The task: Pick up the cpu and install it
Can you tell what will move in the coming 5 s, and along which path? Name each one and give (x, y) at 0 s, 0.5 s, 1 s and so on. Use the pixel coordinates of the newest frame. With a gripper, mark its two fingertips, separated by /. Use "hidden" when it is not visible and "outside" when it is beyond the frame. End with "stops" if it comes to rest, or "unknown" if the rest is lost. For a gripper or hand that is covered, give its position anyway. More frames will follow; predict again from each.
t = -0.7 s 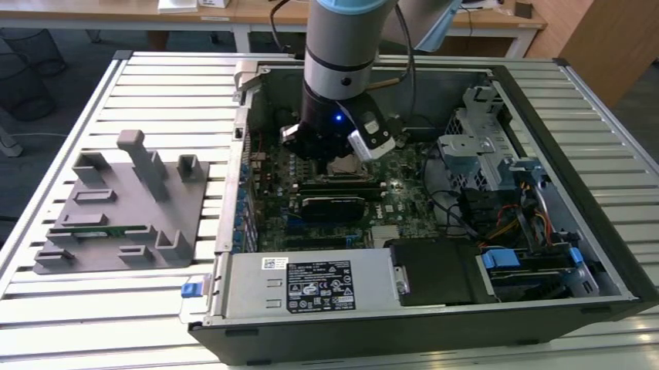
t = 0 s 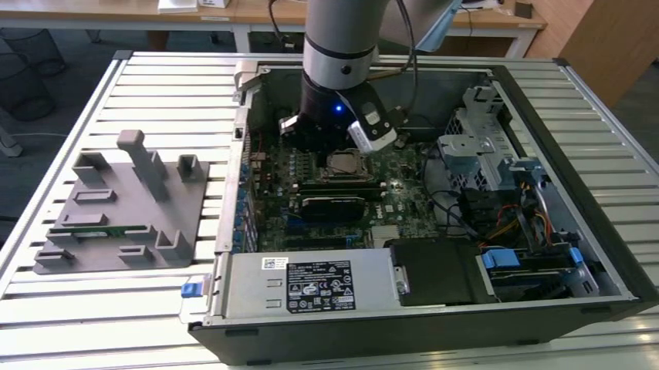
metal CPU socket lever: (331, 152) (331, 152) (331, 153) (331, 155) (332, 157) (333, 159) (331, 162) (329, 164) (327, 165) hidden hidden
gripper: (321, 168)/(320, 168) (321, 167)/(321, 167) (326, 166)/(326, 166) (336, 167)/(336, 167) (338, 170)/(337, 170) (337, 174)/(337, 174) (336, 177)/(335, 177) (331, 180)/(330, 180) (327, 182)/(327, 182) stops

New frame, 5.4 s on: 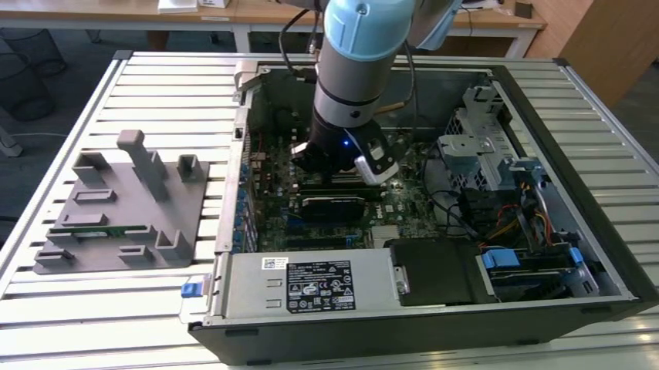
gripper: (325, 185)/(325, 185) (324, 185)/(323, 185) (322, 185)/(322, 185) (321, 184)/(321, 184) (320, 183)/(319, 184) (319, 183)/(319, 183) (319, 183)/(319, 183) (319, 181)/(319, 181) (319, 175)/(319, 176) (319, 170)/(319, 171) (320, 168)/(319, 168)

